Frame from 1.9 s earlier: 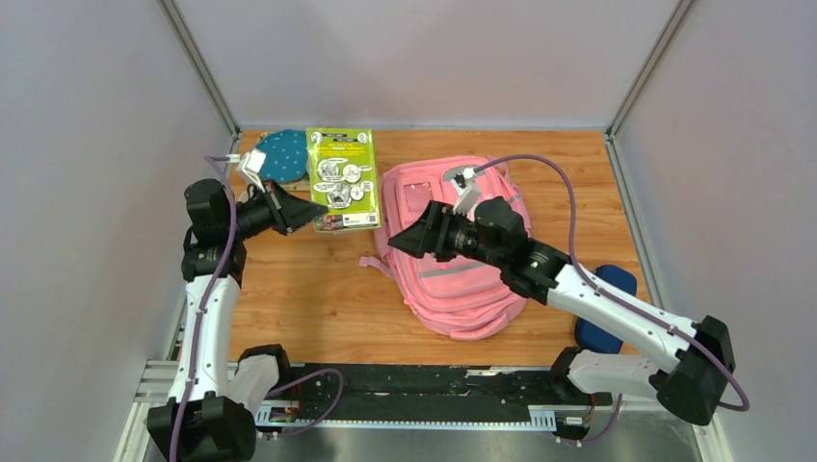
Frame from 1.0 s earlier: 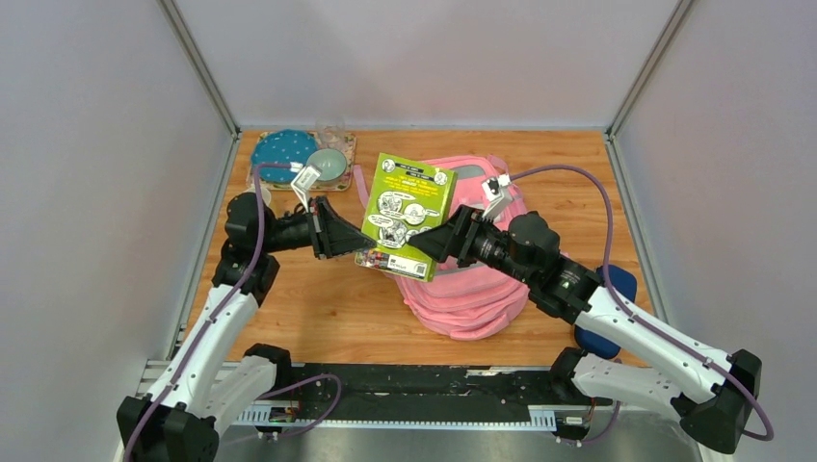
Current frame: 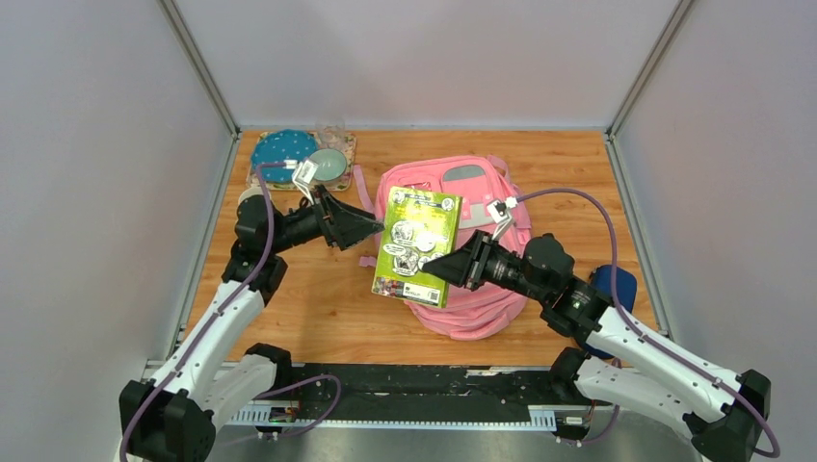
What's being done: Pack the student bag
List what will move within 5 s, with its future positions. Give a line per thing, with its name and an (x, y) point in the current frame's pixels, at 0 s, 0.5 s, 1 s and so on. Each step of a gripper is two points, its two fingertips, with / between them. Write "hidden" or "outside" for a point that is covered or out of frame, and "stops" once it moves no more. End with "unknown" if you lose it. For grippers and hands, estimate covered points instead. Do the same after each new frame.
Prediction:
green book: (416, 246) (414, 249) (412, 253) (404, 249) (386, 230) (379, 225) (382, 230) (387, 231) (423, 228) (499, 235) (558, 245)
robot's left gripper: (375, 217)/(384, 226) (391, 221)/(393, 231) (393, 236)/(392, 237) (390, 236)/(391, 237) (364, 229)/(366, 228) (358, 225)/(359, 224) (360, 231)/(361, 229) (366, 232)/(366, 230) (379, 237)/(382, 231) (430, 246)/(447, 261) (450, 273)/(463, 305)
robot's right gripper: (424, 265)/(428, 264) (422, 271)/(423, 269) (420, 275)/(422, 273) (452, 258)/(468, 259) (426, 276)/(444, 283) (410, 261)/(423, 270) (402, 256)/(416, 267) (398, 250)/(405, 258) (416, 253)/(418, 256) (509, 259)/(513, 262) (553, 270)/(560, 274)

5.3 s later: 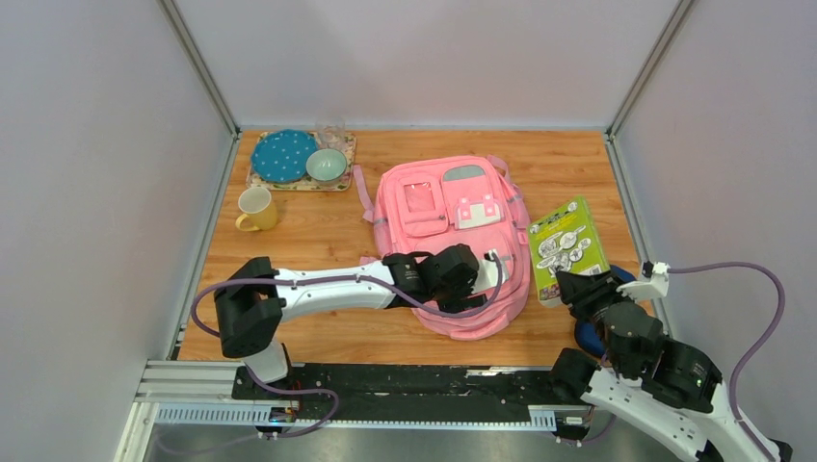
green book: (569, 249) (571, 250) (572, 253) (577, 266) (556, 281) (516, 280) (485, 272) hidden hidden hidden hidden
robot's left gripper: (450, 270)/(460, 301) (458, 272)/(464, 292) (462, 280)/(462, 280) (457, 256)/(457, 256) (448, 240)/(448, 240) (449, 242)/(449, 242) (451, 239)/(451, 239) (450, 240)/(450, 240) (442, 241)/(442, 241) stops
robot's right gripper: (560, 273)/(567, 277) (562, 274)/(568, 278) (563, 275)/(569, 279) (574, 286)/(579, 291) (554, 303)/(558, 308) (509, 302)/(513, 307) (485, 288)/(487, 292) (470, 272)/(472, 276) (455, 251)/(458, 256) (441, 257)/(449, 277) (460, 272)/(471, 289)

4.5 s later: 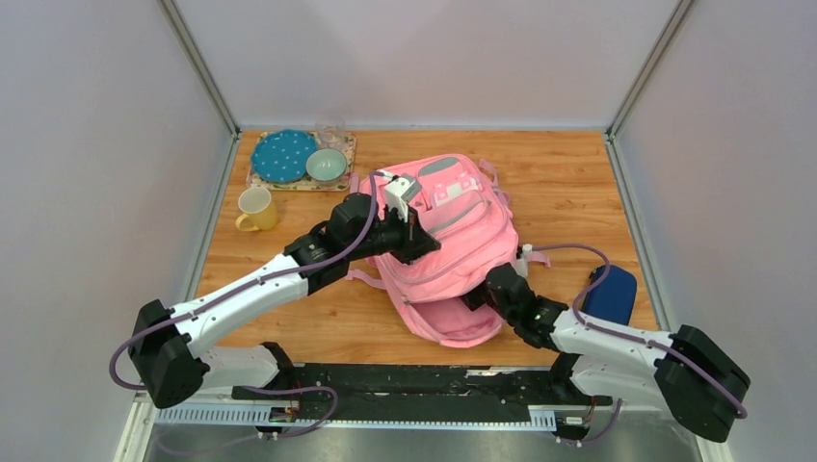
robot's left gripper: (439, 242)/(439, 242) (438, 242)/(438, 242) (438, 242)/(438, 242) (437, 237)/(437, 237) (434, 240)/(434, 240) (431, 247)/(431, 247) (426, 264)/(438, 274) (379, 260)/(401, 271) (355, 298)/(381, 302) (361, 294)/(381, 293) (360, 296)/(374, 292)
robot's right gripper: (441, 258)/(451, 280) (462, 274)/(472, 289) (458, 277)/(464, 285) (433, 249)/(435, 252) (441, 250)/(448, 261) (485, 278)/(494, 290) (511, 296)/(526, 310) (513, 298)/(529, 311) (495, 305)/(512, 317) stops

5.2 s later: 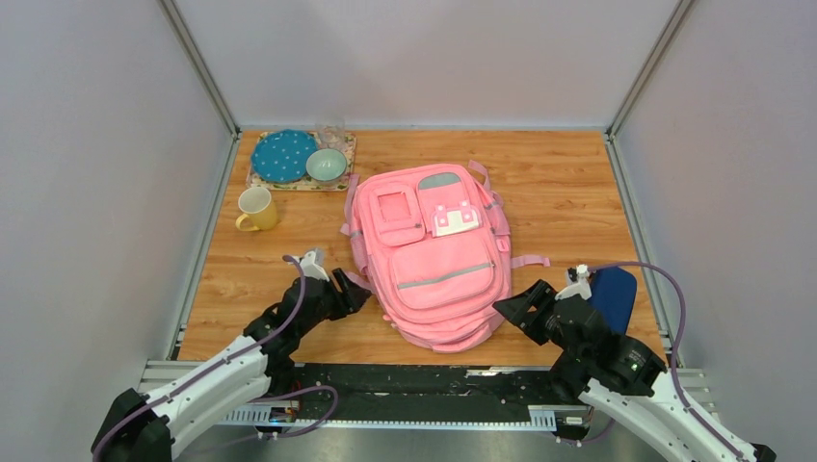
pink backpack: (431, 254) (432, 254) (434, 253) (436, 250) (460, 243) (476, 243) (476, 245) (468, 247) (451, 247) (450, 246) (461, 252)
robot's left gripper: (352, 296)/(368, 291) (362, 294)/(378, 288) (373, 296)/(385, 289) (394, 289)/(394, 289) (433, 274)/(433, 274) (451, 285)/(451, 285) (452, 288)/(452, 288) (440, 295)/(440, 295) (429, 298)/(429, 298) (445, 301)/(445, 301) (447, 305)/(447, 305)
robot's right gripper: (495, 305)/(511, 316) (497, 304)/(512, 316) (495, 306)/(510, 317) (488, 310)/(503, 321) (472, 319)/(484, 326) (462, 311)/(476, 318) (457, 313)/(470, 323) (464, 306)/(477, 316) (455, 295)/(471, 302) (469, 303)/(483, 311) (461, 325)/(475, 331)

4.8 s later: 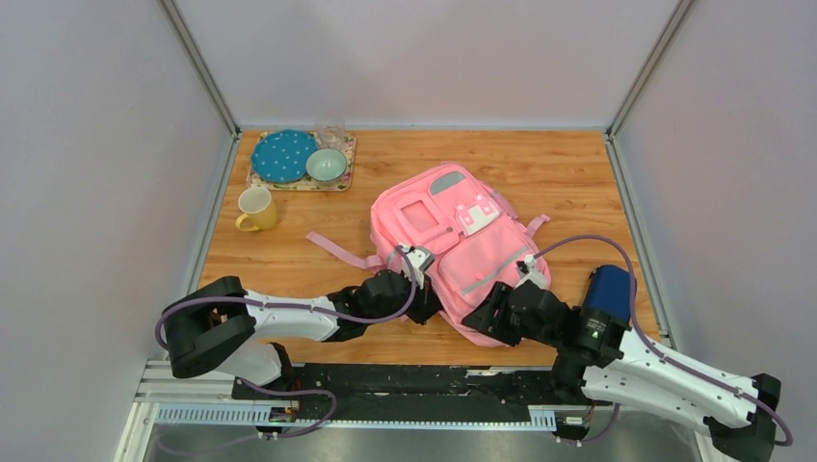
pink backpack: (460, 251) (465, 254) (439, 256) (418, 250) (419, 249) (432, 251) (439, 253) stops
robot's left gripper: (447, 304)/(447, 304) (443, 304)/(443, 304) (411, 305)/(411, 305) (405, 304)/(405, 304) (419, 306)/(419, 306) (439, 310)/(439, 310) (439, 312)/(439, 312) (440, 315)/(440, 315) (430, 329)/(436, 336) (421, 352)/(431, 365) (410, 323)/(431, 329)
robot's right gripper: (463, 321)/(477, 328) (463, 318)/(480, 326) (445, 299)/(465, 307) (434, 280)/(455, 286) (454, 292)/(472, 297) (451, 321)/(460, 326) (453, 321)/(460, 324) (446, 323)/(459, 325) (453, 317)/(467, 319) (460, 314)/(474, 318) (454, 329)/(463, 331)

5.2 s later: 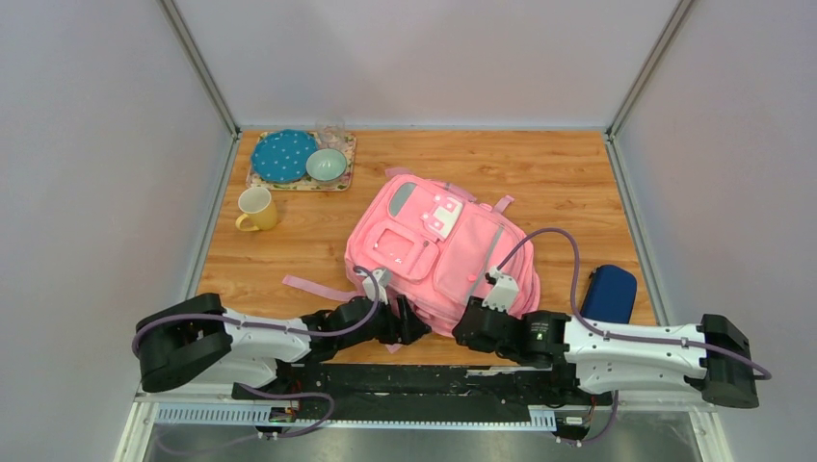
robot's left gripper: (409, 324)/(430, 326) (415, 320)/(431, 319) (421, 321)/(430, 320) (421, 320)/(434, 318) (420, 314)/(434, 310) (426, 306)/(426, 306) (426, 305)/(426, 305) (422, 307)/(422, 307) (423, 309)/(423, 309) (431, 313)/(431, 313) (437, 319)/(437, 319)
robot's right gripper: (454, 331)/(465, 333) (457, 329)/(466, 330) (455, 325)/(465, 327) (458, 320)/(469, 322) (464, 319)/(475, 320) (461, 319)/(472, 319) (453, 321)/(466, 320) (449, 316)/(461, 315) (450, 315)/(463, 317) (465, 303)/(473, 305) (470, 305)/(479, 306)

